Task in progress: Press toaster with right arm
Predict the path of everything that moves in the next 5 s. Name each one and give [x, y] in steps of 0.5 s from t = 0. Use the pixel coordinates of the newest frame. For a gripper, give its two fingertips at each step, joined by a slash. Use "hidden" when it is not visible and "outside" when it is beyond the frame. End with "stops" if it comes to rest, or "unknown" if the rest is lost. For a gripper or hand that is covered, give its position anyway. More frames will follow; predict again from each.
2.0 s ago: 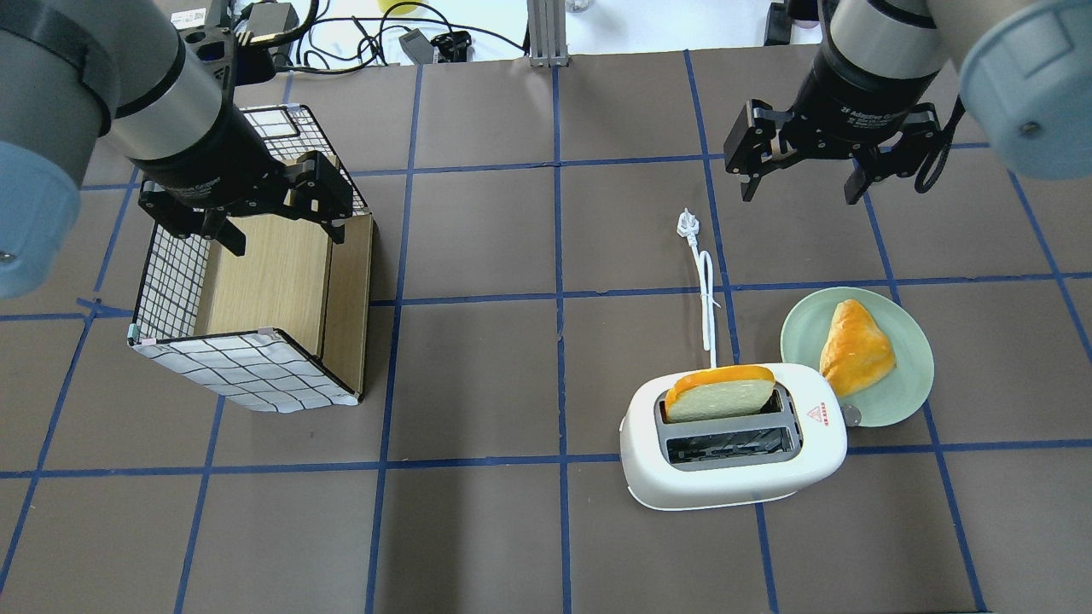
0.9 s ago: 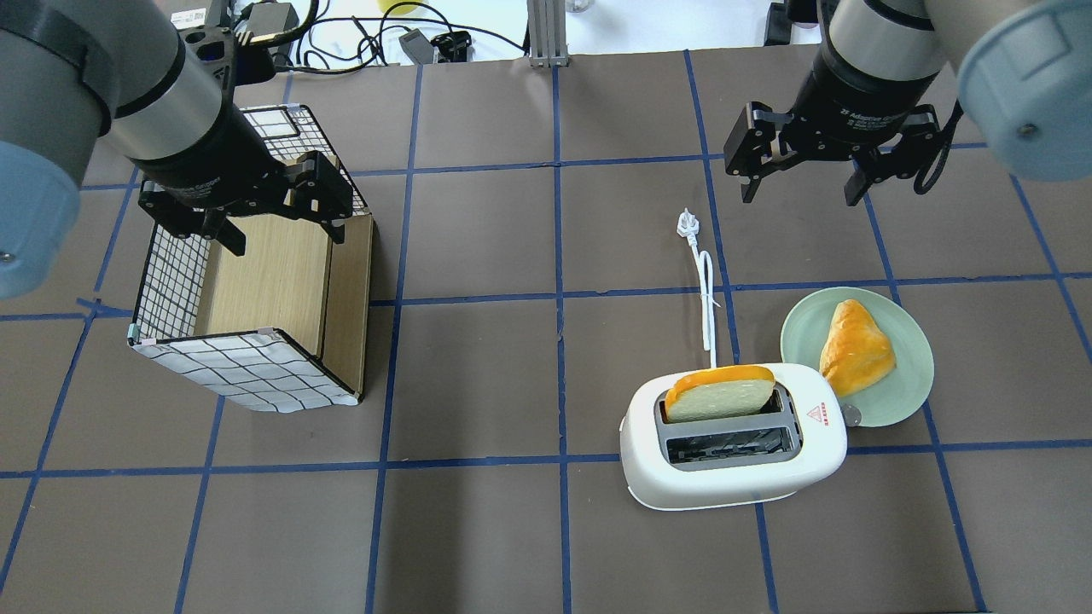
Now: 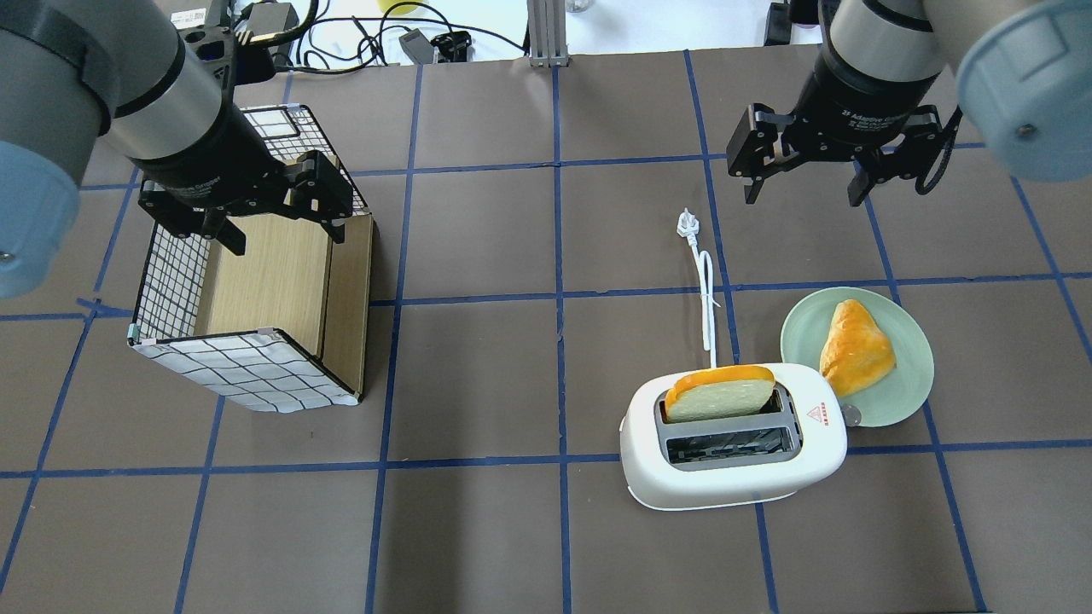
robot's right gripper: [754, 195]/[851, 197] [753, 192]/[850, 194] [758, 193]/[855, 194] [762, 197]/[858, 197] [777, 185]/[867, 192] [839, 205]/[864, 208] [876, 245]/[877, 245] [907, 298]/[908, 299] [886, 342]/[886, 343] [864, 372]/[864, 372] [856, 391]/[856, 391]

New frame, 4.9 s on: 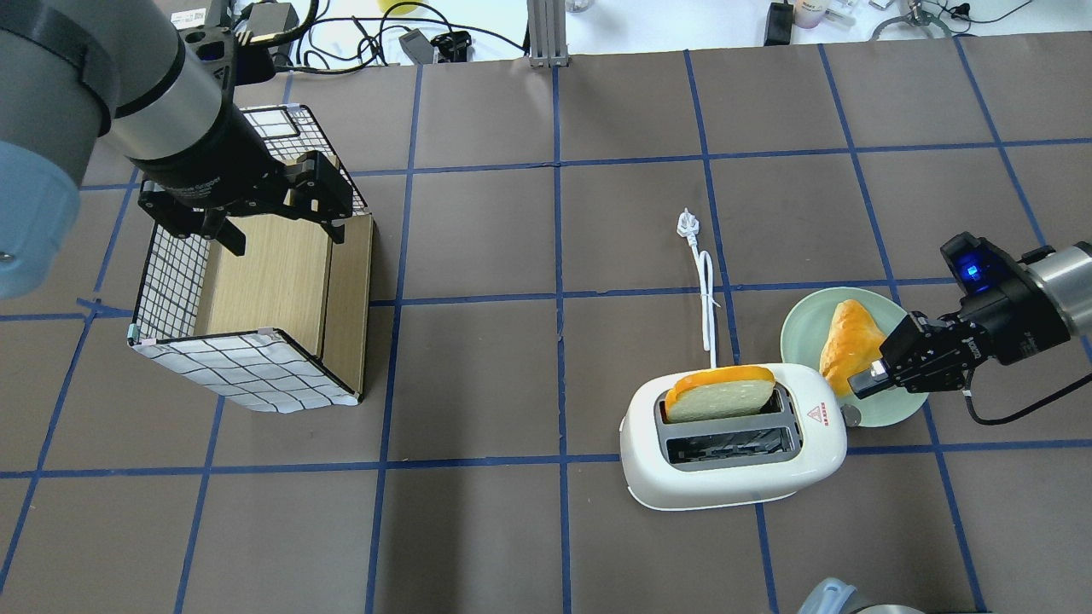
robot's right gripper: [856, 387]/[856, 387] [860, 400]/[860, 400] [860, 409]/[860, 409] [855, 411]/[855, 411] [854, 410]/[855, 410] [846, 417]/[846, 417] [847, 418]/[847, 418] [869, 404]/[869, 404] [910, 357]/[913, 359] [968, 277]/[1009, 297] [956, 199]/[1042, 229]

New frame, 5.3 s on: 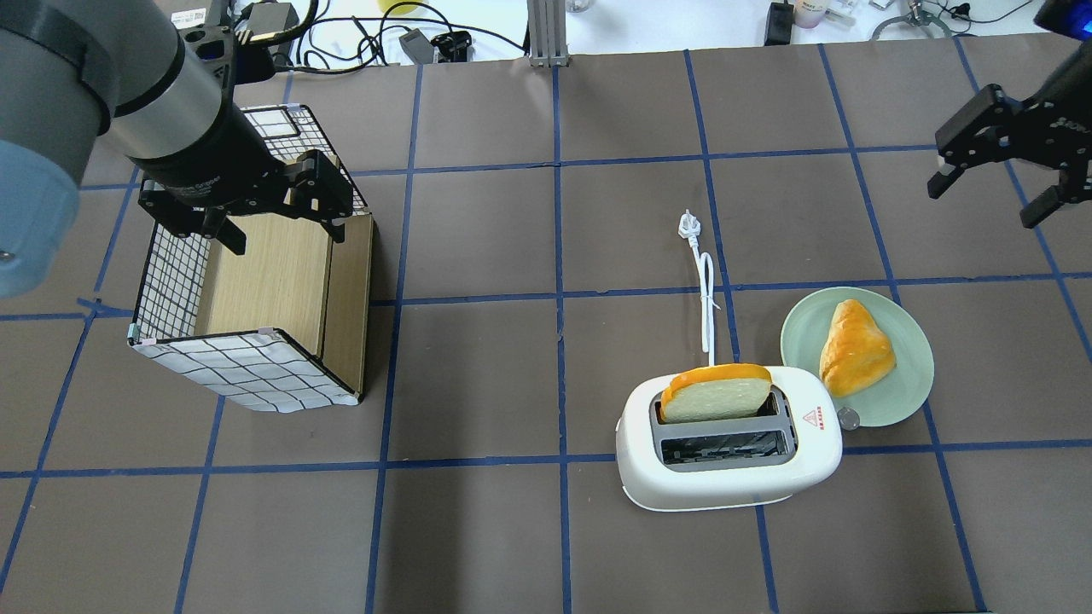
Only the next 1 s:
robot's right gripper: [913, 182]/[1005, 207] [805, 190]/[899, 208] [771, 196]/[866, 211]

